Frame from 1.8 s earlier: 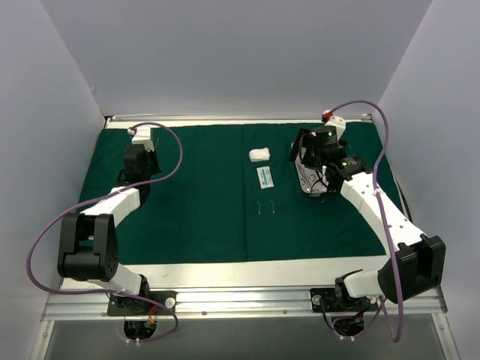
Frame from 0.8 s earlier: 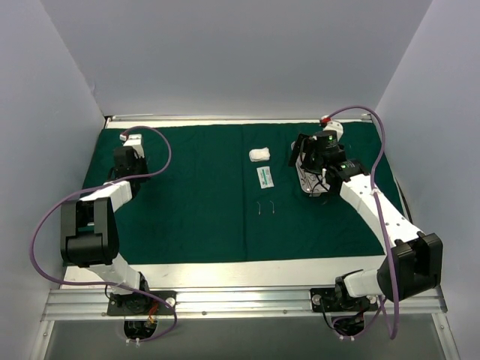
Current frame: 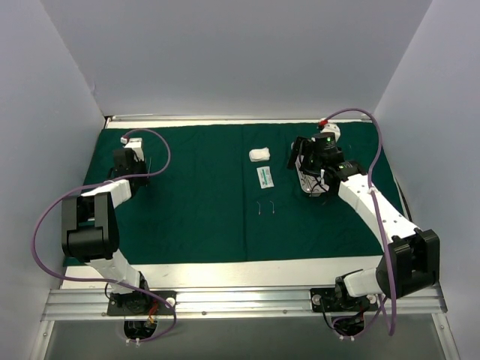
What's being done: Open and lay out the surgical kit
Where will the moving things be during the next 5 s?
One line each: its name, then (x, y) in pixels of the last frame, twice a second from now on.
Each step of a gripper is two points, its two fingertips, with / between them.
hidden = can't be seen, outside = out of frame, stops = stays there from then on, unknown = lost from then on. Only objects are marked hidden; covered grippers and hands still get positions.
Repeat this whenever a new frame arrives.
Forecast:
steel tweezers: hidden (326, 171) (326, 171) (326, 171) (326, 171) (326, 171) (322, 159) (289, 159) hidden (275, 160) (275, 161)
left gripper: (143, 169)/(149, 169) (115, 146)/(133, 144) (130, 153)/(154, 152) (133, 156)/(156, 155) (133, 157)/(157, 156) (134, 157)/(158, 156) (153, 155)/(176, 155) (220, 158)/(241, 163) (258, 160)/(278, 170) (271, 165)/(279, 169) (272, 166)/(275, 168)
right gripper: (289, 167)/(304, 172) (300, 164)/(314, 170) (313, 157)/(325, 165) (317, 160)/(325, 165) (319, 161)/(325, 164) (322, 161)/(325, 162) (320, 151)/(323, 152) (290, 146)/(293, 147) (279, 148)/(282, 149) (275, 151)/(279, 151) (276, 151)/(280, 151)

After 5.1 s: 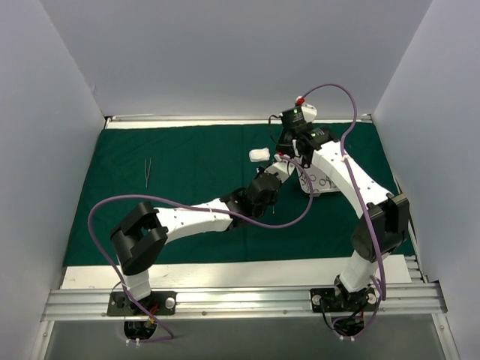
steel tweezers: (275, 161) (273, 161) hidden hidden (158, 162) (160, 168) (160, 171) stops
left gripper: (272, 166)/(275, 168) (266, 172)/(269, 173) (209, 162)/(212, 163) (166, 157)/(169, 157) (156, 163)/(159, 163) (157, 168)/(161, 168) (157, 170)/(161, 170) (156, 171)/(161, 171) (152, 169)/(162, 169) (127, 138)/(146, 136) (130, 152)/(153, 151)
right gripper: (276, 151)/(280, 151) (266, 147)/(283, 152) (289, 138)/(306, 145) (294, 149)/(310, 155) (294, 155)/(309, 160) (293, 156)/(308, 161) (293, 157)/(308, 162) (291, 157)/(307, 163) (291, 158)/(307, 163) (295, 159)/(311, 164) (312, 162)/(325, 166)

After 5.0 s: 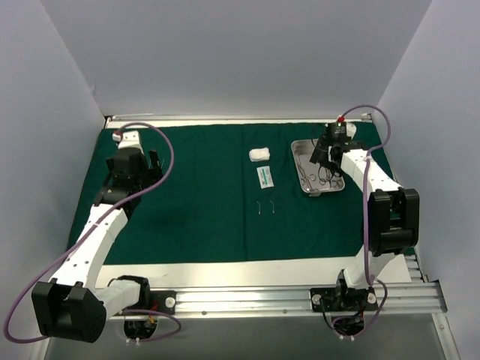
small ring-handled forceps: (306, 176) (306, 176) (306, 176) (311, 175) (313, 174) (313, 174) (316, 173) (317, 172) (317, 172) stops
right gripper: (312, 162)/(325, 166) (309, 171)/(323, 174) (307, 174)/(317, 175) (312, 170)/(318, 171) (314, 169)/(320, 170) (314, 168)/(320, 170) (315, 167)/(320, 169) (317, 166)/(320, 168) (318, 166)/(321, 167) stops

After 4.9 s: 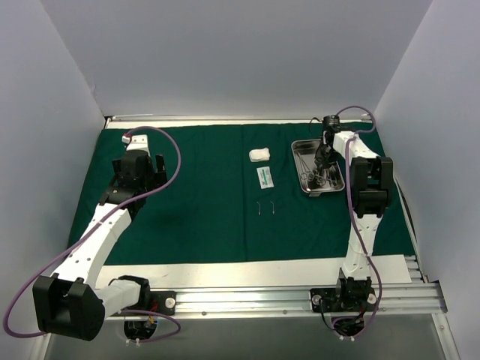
small ring-handled forceps: (317, 172) (321, 153) (280, 157) (243, 166) (234, 170) (233, 172) stops
right gripper: (318, 166)/(321, 166) (320, 149)/(323, 150) (279, 153)/(282, 154) (242, 162)/(245, 163) (233, 167)/(236, 167) (231, 169)/(236, 169) (230, 169)/(237, 170) (249, 167)/(257, 168) (283, 162)/(294, 163) (310, 160)/(322, 161) (307, 164)/(317, 164)

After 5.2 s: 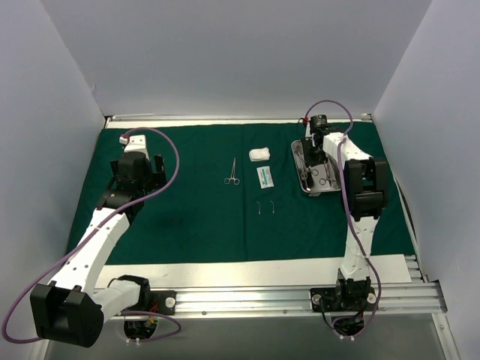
large ring-handled forceps: (306, 166) (305, 167) (308, 169) (315, 167) stops
right gripper: (306, 165)/(315, 164) (306, 167)/(313, 166) (311, 170)/(317, 169) (316, 168)/(323, 168) (315, 164)/(322, 165) (312, 166)/(320, 168) (305, 167)/(313, 169) (309, 166)/(315, 169) (312, 165)/(318, 167) stops

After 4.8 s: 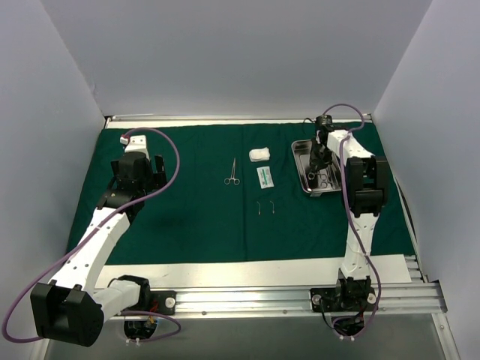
large ring-handled forceps: (317, 166) (318, 165) (317, 155) (310, 151) (274, 149) (225, 165) (214, 171) (212, 172) stops
right gripper: (313, 167)/(317, 168) (315, 165)/(319, 166) (315, 157)/(319, 157) (308, 154)/(311, 155) (272, 152)/(276, 152) (224, 167)/(228, 167) (212, 173)/(216, 173) (211, 173)/(214, 174) (209, 174)/(213, 175) (208, 175)/(214, 175) (209, 172)/(217, 173)

